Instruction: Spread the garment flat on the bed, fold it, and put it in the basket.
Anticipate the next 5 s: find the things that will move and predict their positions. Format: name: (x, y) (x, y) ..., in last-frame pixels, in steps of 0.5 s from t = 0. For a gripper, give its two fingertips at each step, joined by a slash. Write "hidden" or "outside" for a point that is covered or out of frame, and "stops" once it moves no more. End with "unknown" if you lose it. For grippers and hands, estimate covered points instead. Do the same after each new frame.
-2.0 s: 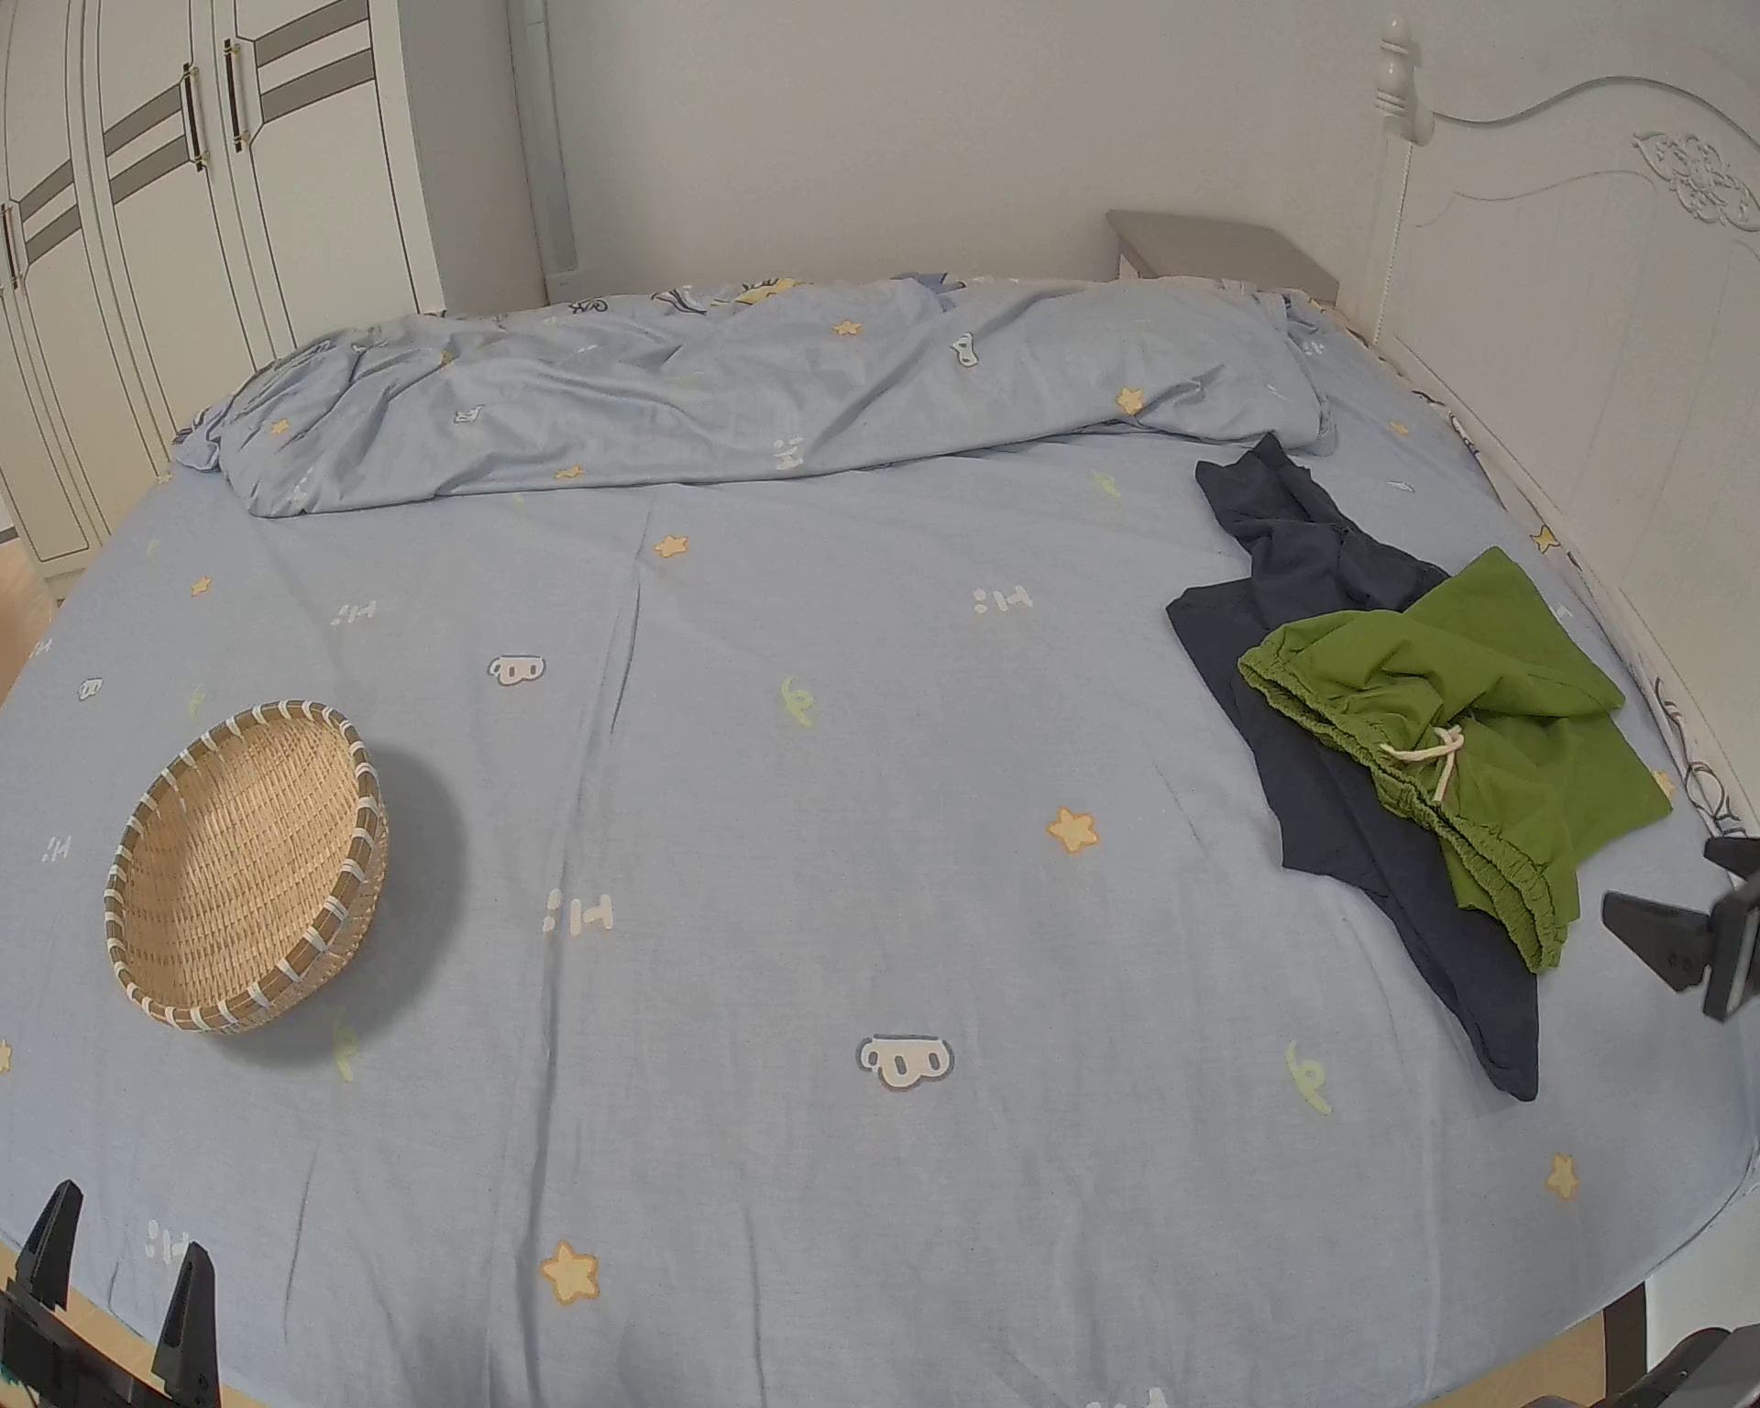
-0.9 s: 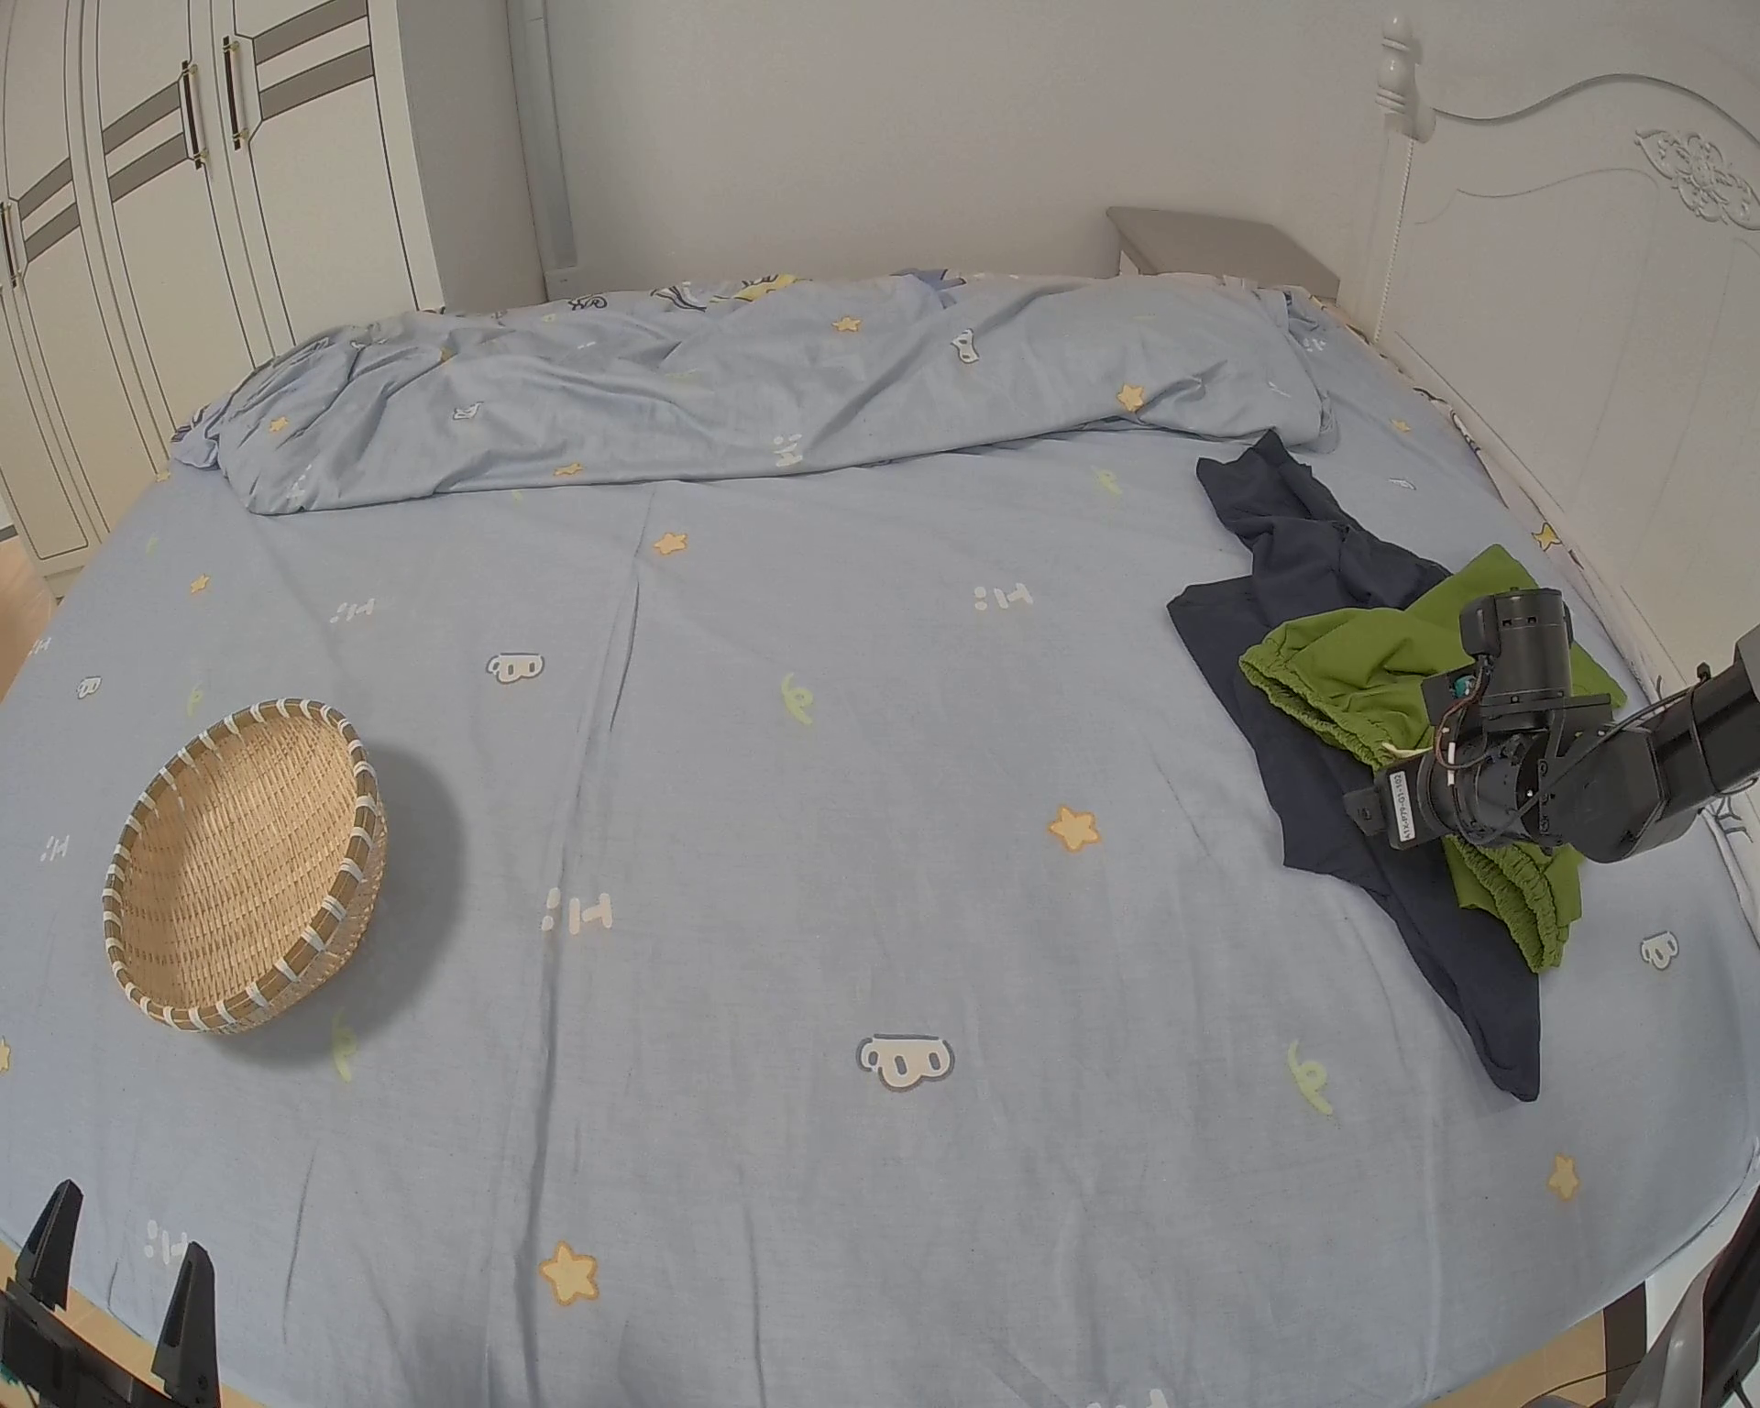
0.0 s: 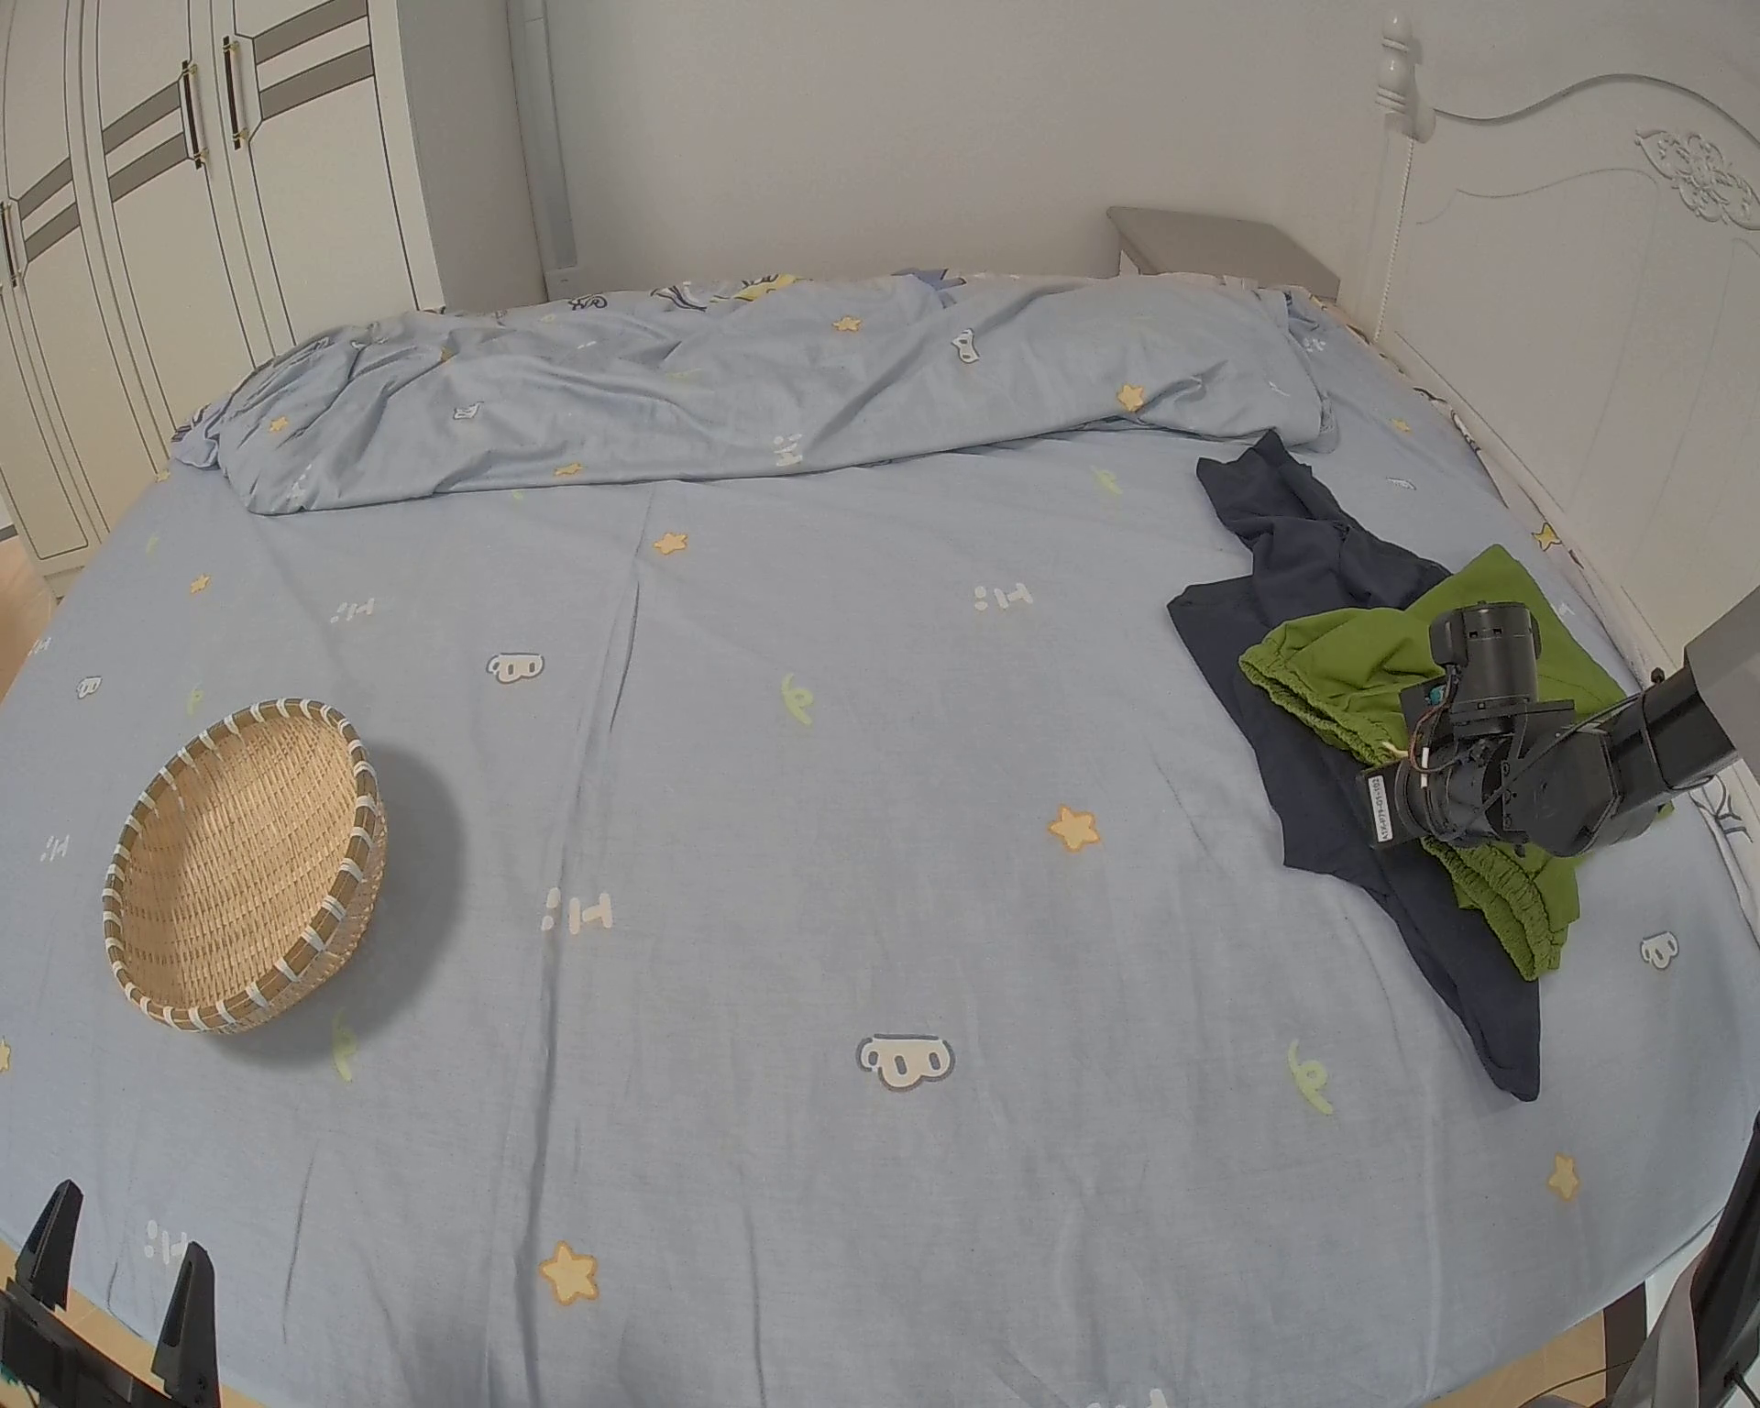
green drawstring shorts: (1474, 737) (1463, 737) (1280, 824) (1129, 897) (1108, 912) (1099, 920) stops
robot's left gripper: (77, 1180)/(202, 1245) (77, 1180)/(202, 1245) (77, 1180)/(202, 1245) (77, 1180)/(202, 1245) (77, 1180)/(202, 1245) (77, 1180)/(202, 1245) (78, 1181)/(203, 1246) (43, 1150)/(156, 1215) (12, 998)/(84, 1114) (426, 1075)/(532, 1163) (726, 1195)/(828, 1326)
robot's right gripper: (1387, 787)/(1398, 783) (1349, 768)/(1359, 765) (1088, 615)/(1102, 615) (818, 809)/(835, 807) (753, 887)/(876, 872) (799, 790)/(968, 784) (965, 661)/(1137, 687) (1190, 707)/(1319, 749) (1228, 742)/(1350, 783) (1269, 817)/(1384, 851) (1270, 865)/(1384, 892)

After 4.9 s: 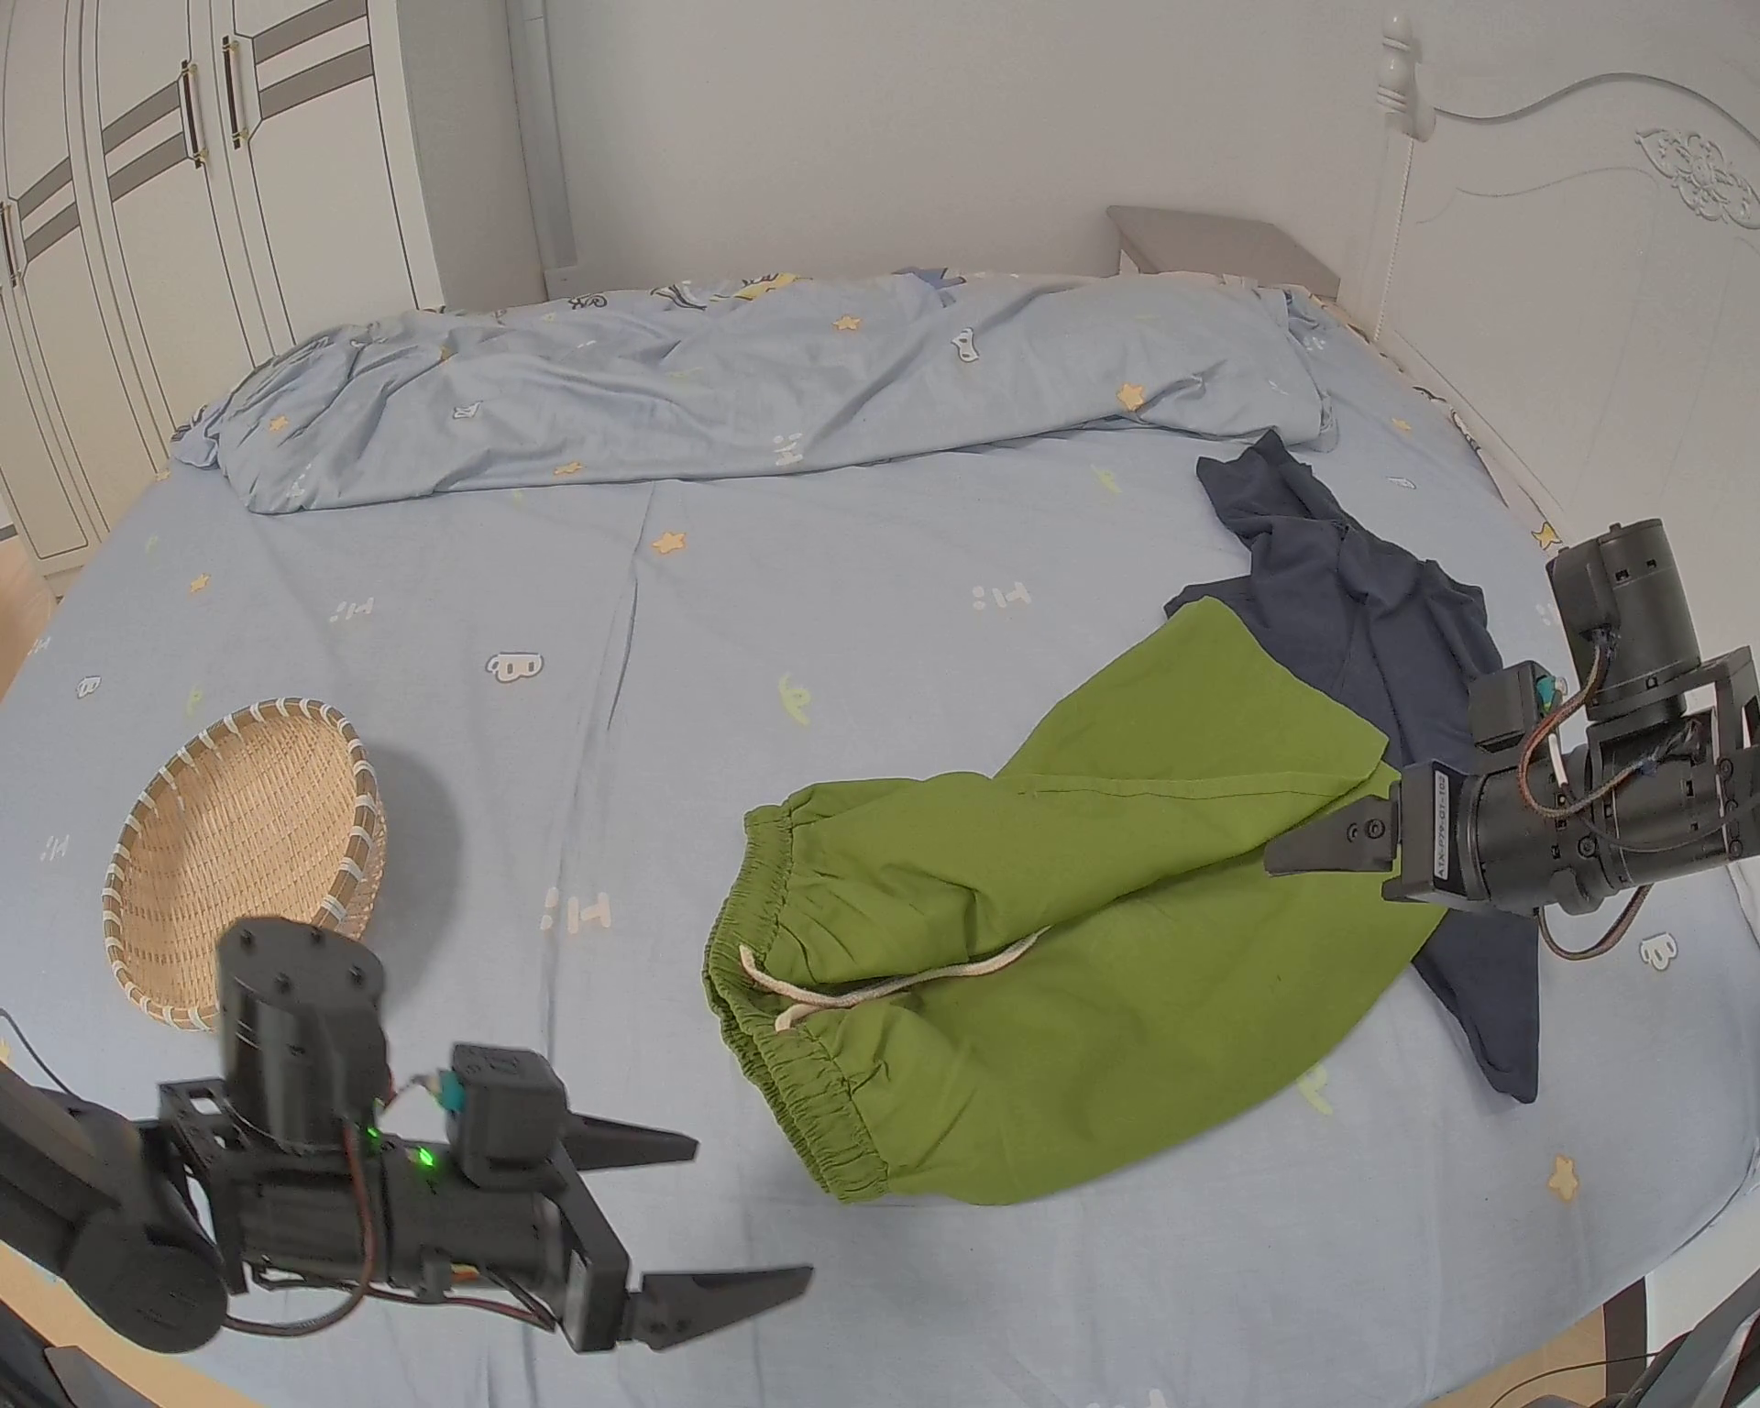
green drawstring shorts: (1092, 930) (1092, 930) (1092, 930) (1092, 930) (1088, 932) (1059, 941) (988, 985) (931, 1019) stops
robot's left gripper: (688, 1134)/(795, 1261) (757, 1215)/(862, 1341) (815, 1165)/(917, 1291) (834, 1134)/(939, 1254) (870, 1189)/(880, 1200) (808, 1219)/(820, 1230) (624, 1265)/(634, 1270) (519, 1257)/(528, 1262) (509, 1227)/(518, 1232) stops
robot's right gripper: (1271, 859)/(1385, 887) (1270, 873)/(1384, 900) (1268, 868)/(1382, 896) (1264, 877)/(1378, 904) (1265, 876)/(1379, 903) (1263, 878)/(1377, 905) (1250, 899)/(1365, 923) (1318, 967)/(1405, 1006) (1325, 1107)/(1391, 1125) (1313, 1105)/(1372, 1122) (1307, 1100)/(1353, 1124)

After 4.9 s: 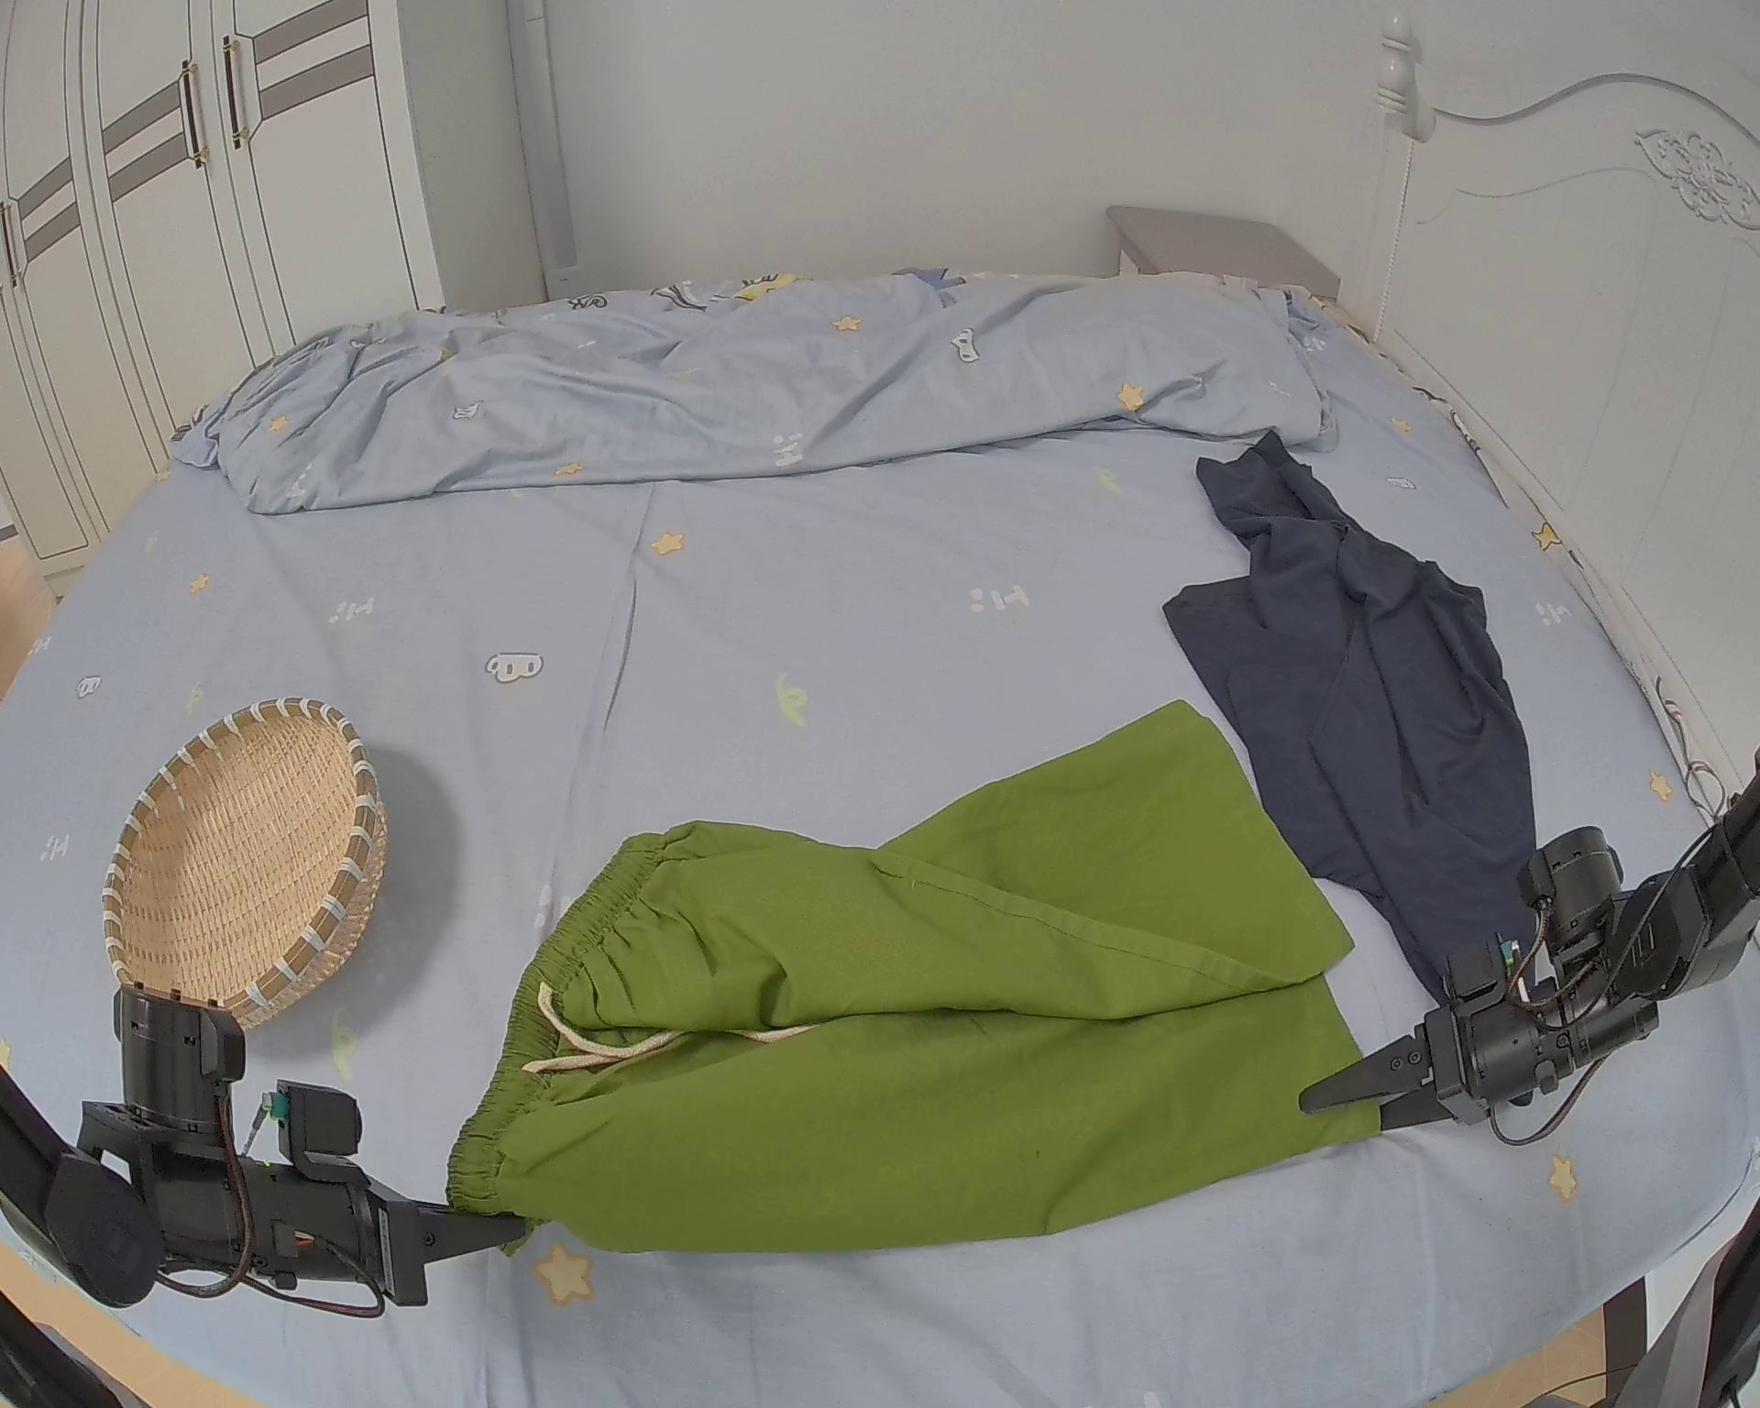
green drawstring shorts: (924, 1009) (924, 1009) (919, 1025) (915, 1059) (914, 1106) (915, 1121) stops
robot's left gripper: (508, 1217)/(517, 1221) (505, 1214)/(513, 1219) (488, 1199)/(497, 1203) (473, 1288)/(482, 1292) (459, 1321)/(468, 1326) (464, 1323)/(473, 1328) (468, 1322)/(477, 1326) (425, 1293)/(512, 1338) (321, 1142)/(402, 1153) (326, 812)/(417, 763) (536, 817)/(644, 787)
robot's right gripper: (1304, 1104)/(1352, 1126) (1331, 1110)/(1347, 1119) (1351, 1120)/(1355, 1122) (1357, 1197)/(1362, 1196) (1379, 1239)/(1385, 1238) (1376, 1278)/(1382, 1276) (1370, 1290)/(1376, 1288) (1328, 1314)/(1400, 1286) (1362, 1157)/(1434, 1132) (1372, 890)/(1448, 878) (1356, 852)/(1435, 842)

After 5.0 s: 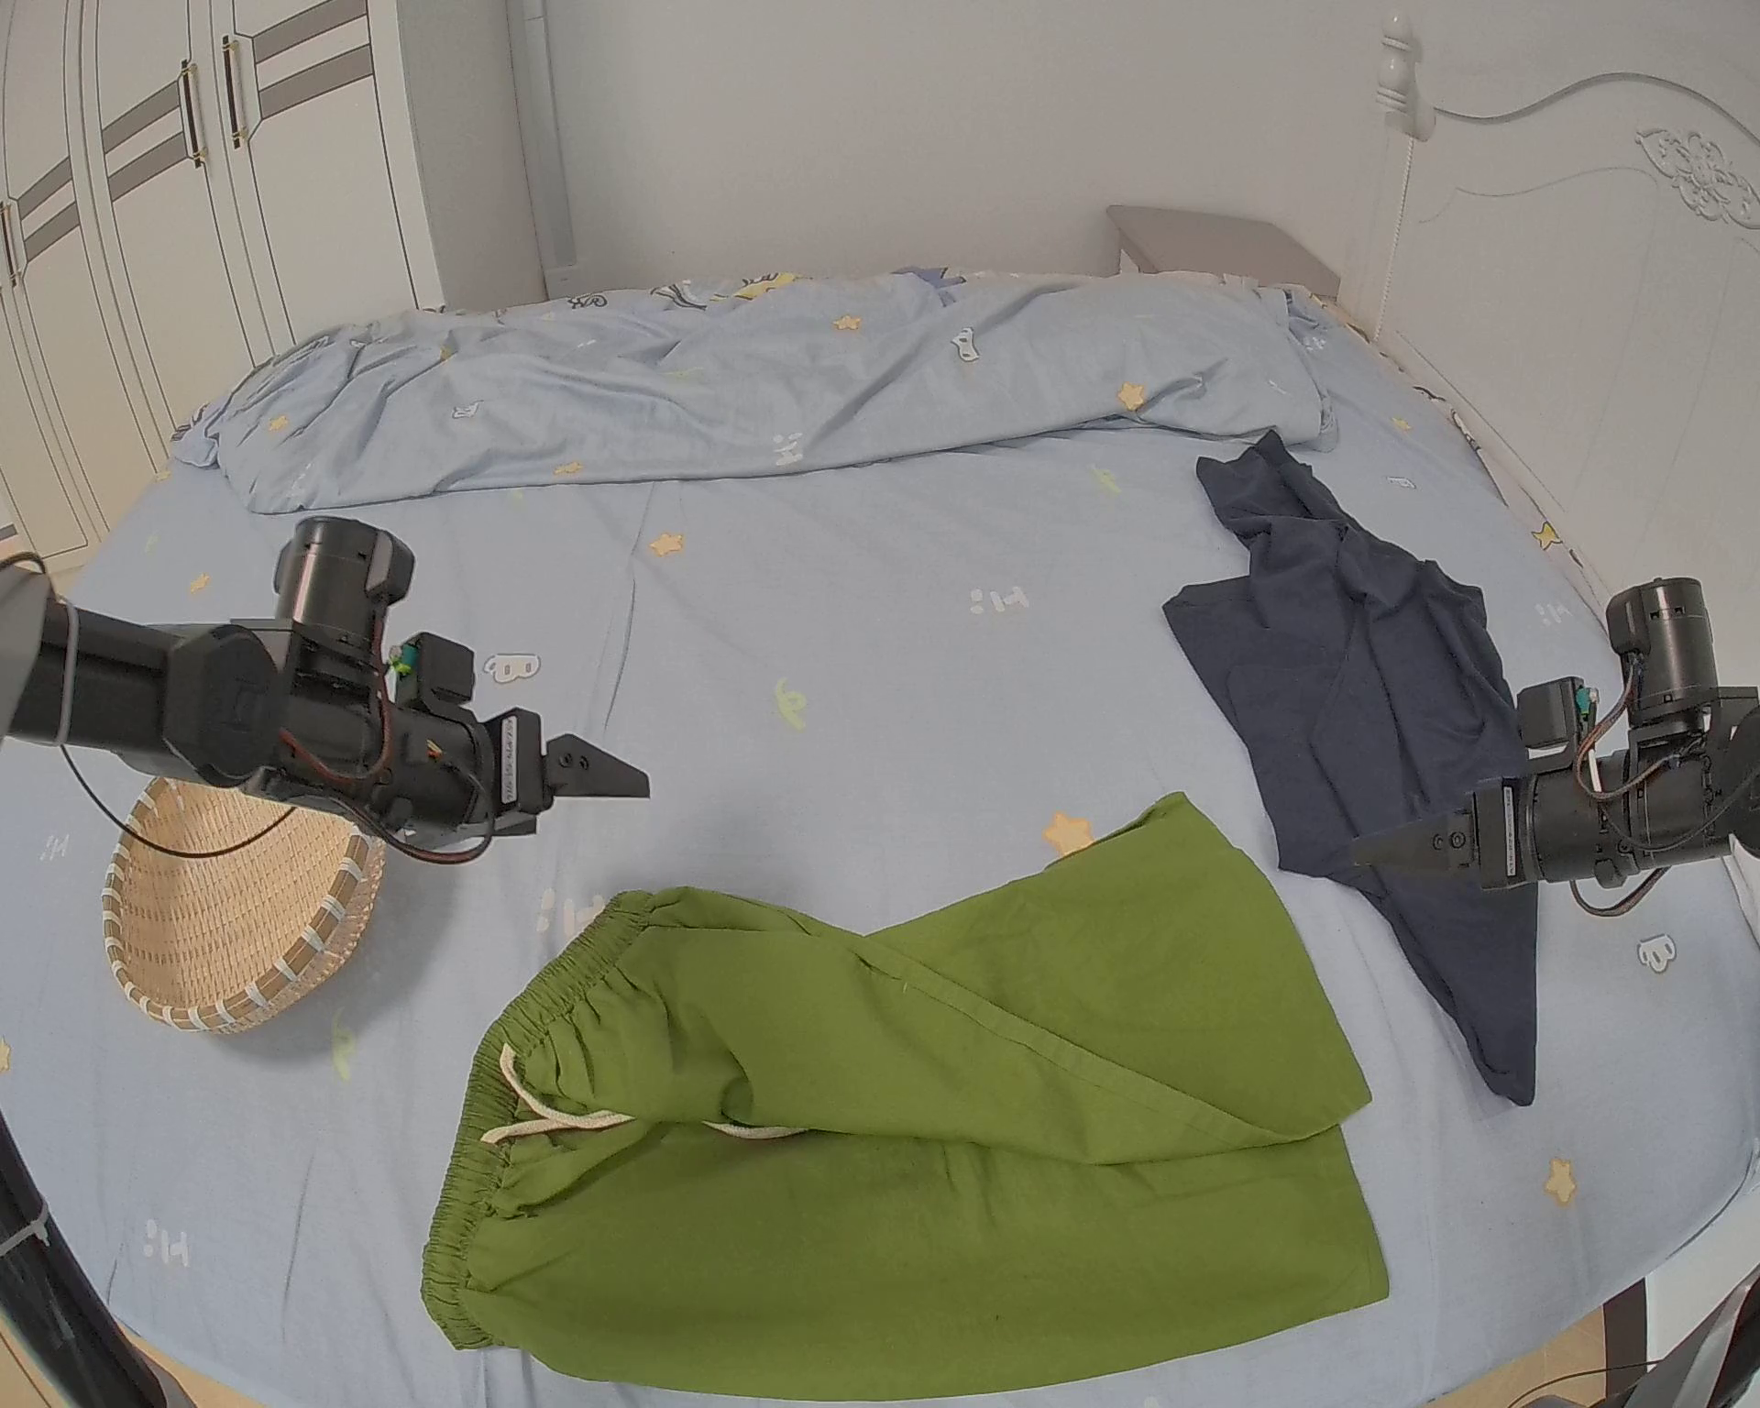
green drawstring shorts: (913, 1130) (913, 1130) (913, 1130) (912, 1129) (904, 1121) (891, 1106) (891, 1106) (891, 1106) (891, 1103) (889, 1091) (887, 1076)
robot's left gripper: (536, 817)/(644, 787) (577, 897)/(682, 872) (587, 914)/(690, 889) (632, 906)/(638, 904) (570, 861)/(576, 859) (507, 810)/(513, 807) (517, 813)/(522, 810) (513, 811)/(519, 809) (508, 812)/(514, 810) (501, 804)/(506, 801) (476, 783)/(481, 780)
robot's right gripper: (1356, 852)/(1435, 842) (1349, 870)/(1428, 858) (1349, 873)/(1428, 862) (1345, 882)/(1424, 870) (1345, 883)/(1424, 872) (1334, 903)/(1414, 898) (1303, 957)/(1371, 949) (1282, 979)/(1345, 969) (1310, 978)/(1315, 977) (1308, 949)/(1313, 947) (1247, 794)/(1254, 791)

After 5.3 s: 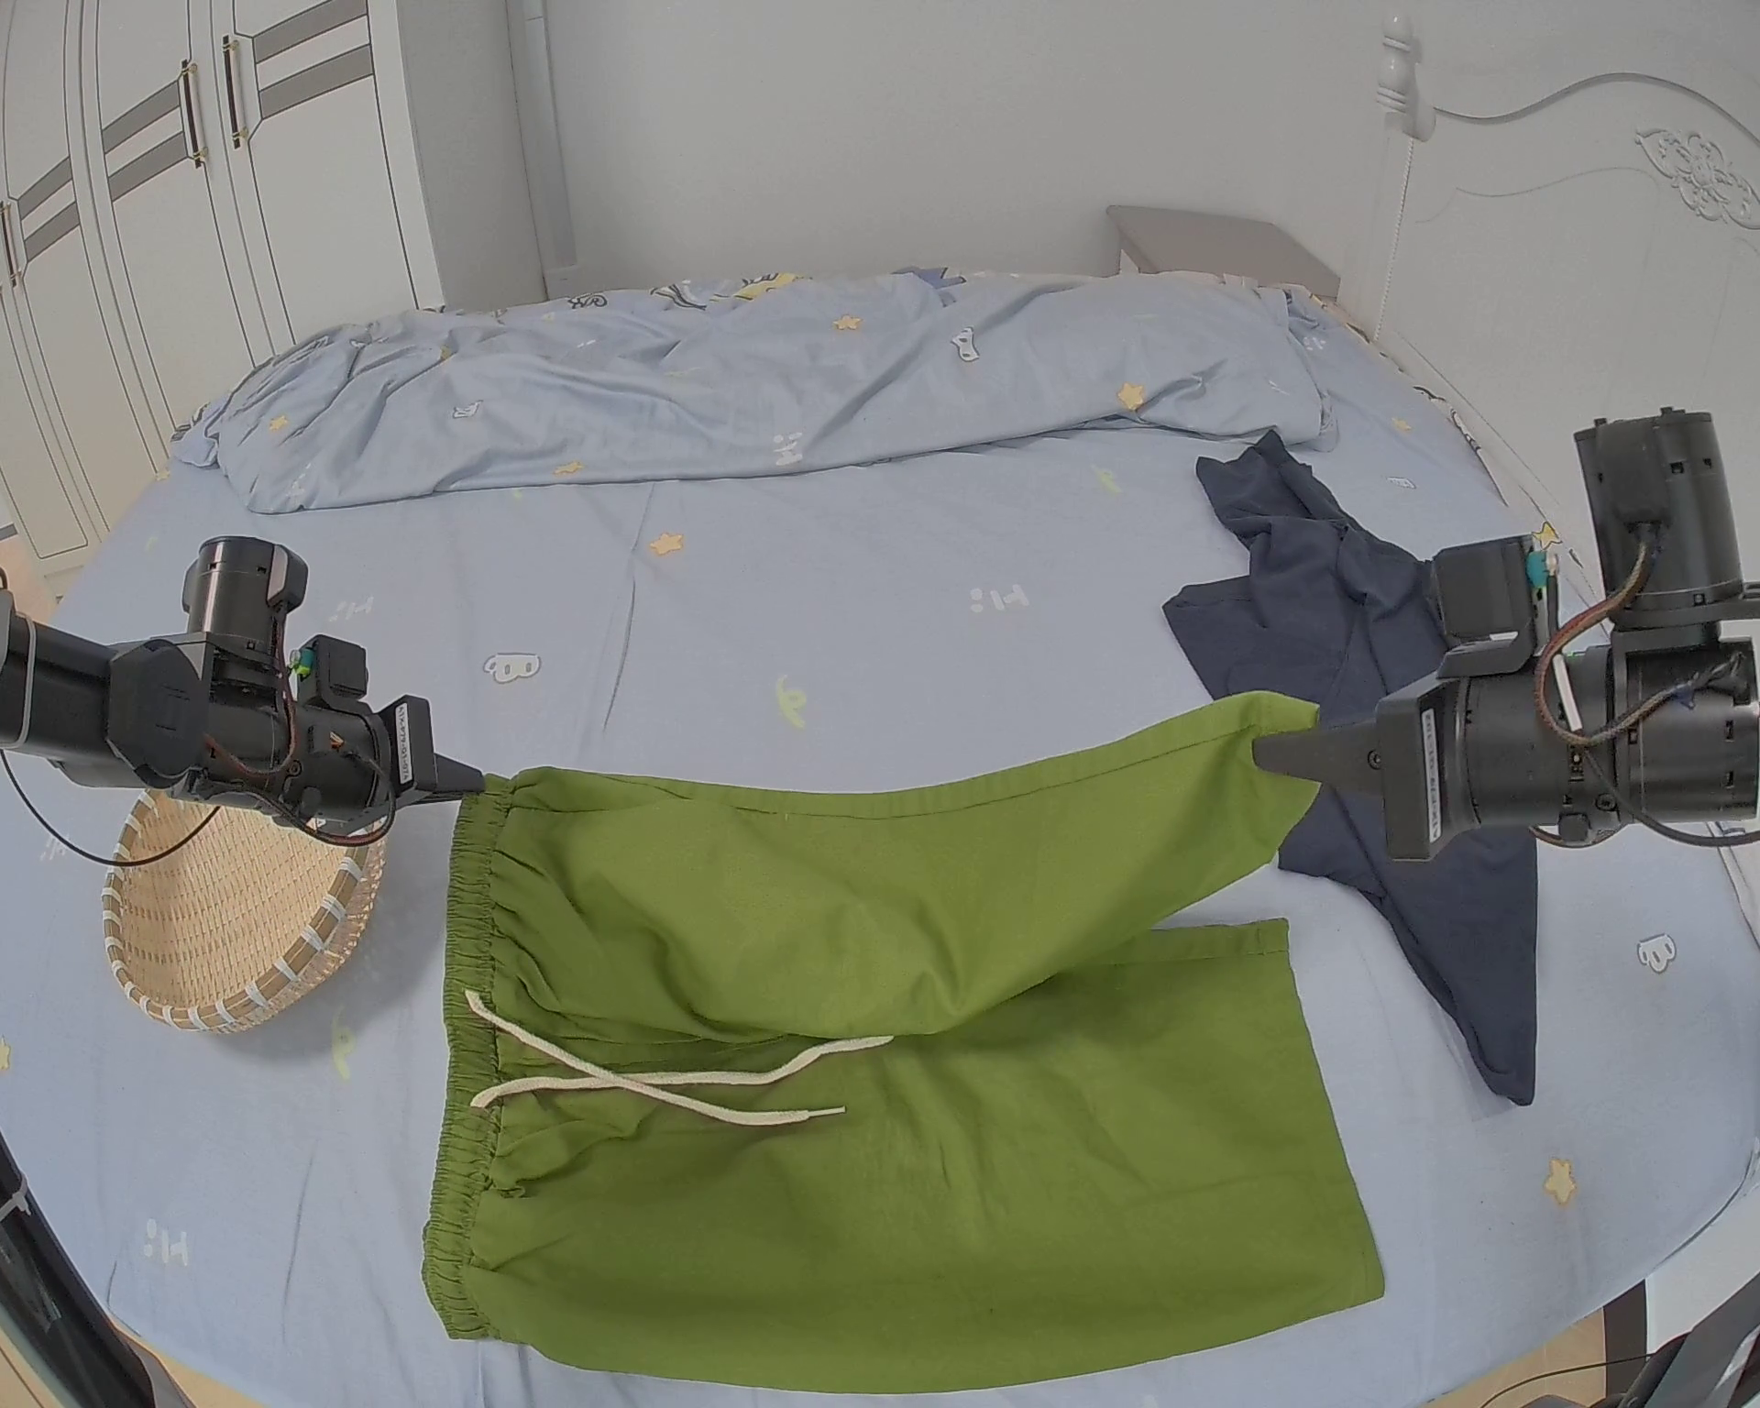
green drawstring shorts: (885, 1067) (890, 1061) (893, 1063) (894, 1048) (893, 1009) (897, 989) (896, 986) (894, 992) (894, 1002) stops
robot's left gripper: (473, 782)/(479, 779) (473, 782)/(478, 779) (474, 783)/(480, 780) (469, 766)/(475, 764) (438, 768)/(443, 765) (441, 735)/(447, 732) (440, 714)/(446, 712) (450, 726)/(455, 724) (456, 736)/(472, 732) (430, 722)/(522, 697) (426, 751)/(516, 696)
robot's right gripper: (1260, 753)/(1268, 750) (1279, 794)/(1287, 789) (1359, 842)/(1366, 837) (1271, 754)/(1278, 753) (1228, 641)/(1235, 641) (1199, 587)/(1206, 587) (1197, 612)/(1204, 611) (1172, 635)/(1179, 634) (1131, 661)/(1164, 656) (1091, 664)/(1198, 653) (1162, 690)/(1271, 693)

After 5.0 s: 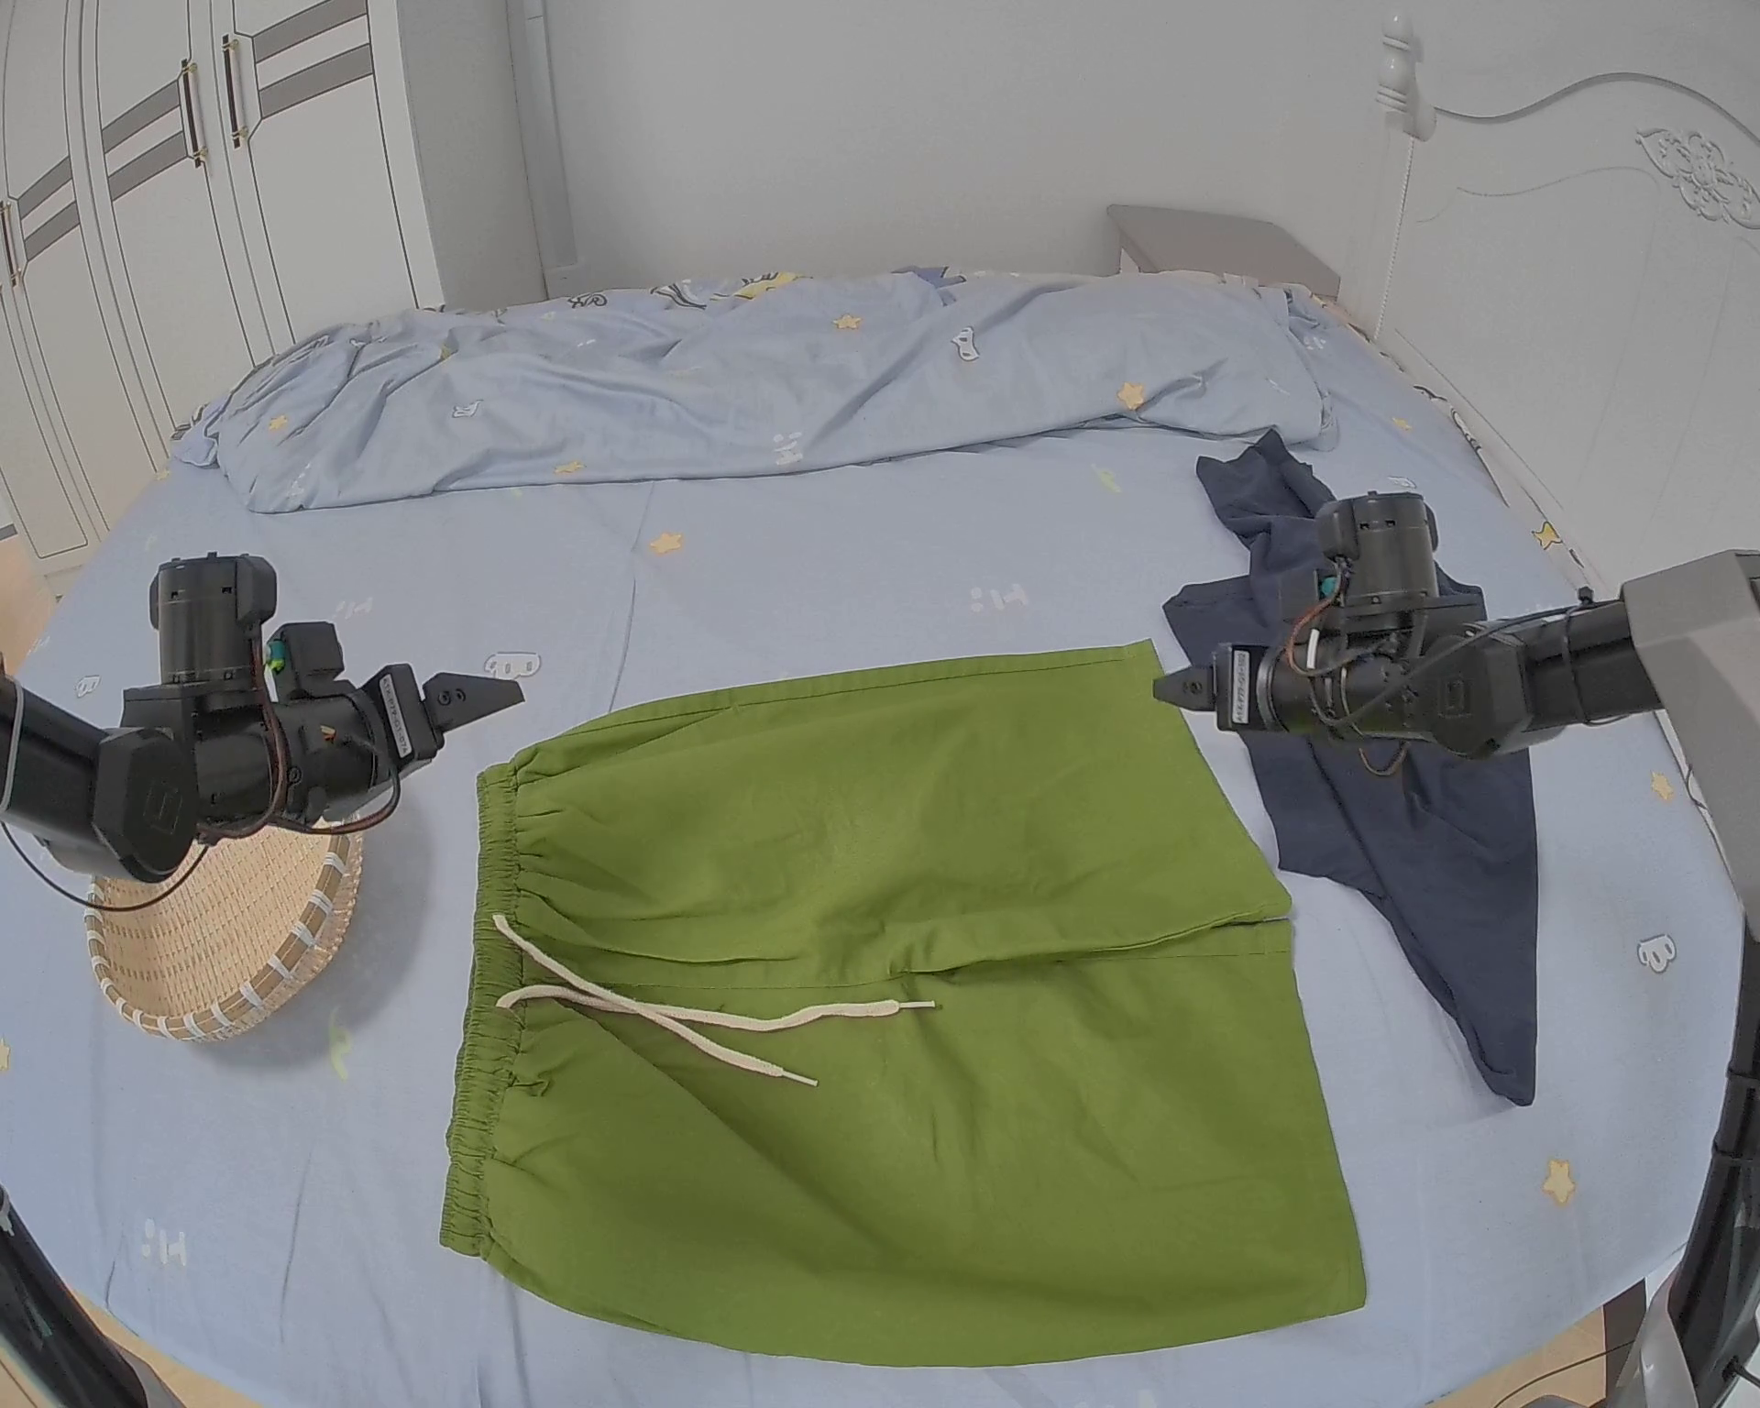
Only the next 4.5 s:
robot's left gripper: (426, 751)/(516, 696) (413, 1077)/(481, 1026) (412, 1225)/(474, 1191) (450, 1225)/(514, 1193) (485, 1218)/(497, 1212) (428, 1234)/(434, 1230) (413, 1228)/(418, 1224) (408, 1225)/(414, 1221) stops
robot's right gripper: (1162, 690)/(1271, 693) (1281, 904)/(1373, 910) (1325, 967)/(1412, 967) (1321, 973)/(1409, 969) (1316, 976)/(1404, 972) (1304, 1063)/(1393, 1048) (1278, 1265)/(1348, 1246) (1240, 1348)/(1306, 1316) (1196, 1355)/(1265, 1319) (1262, 1351)/(1267, 1349)

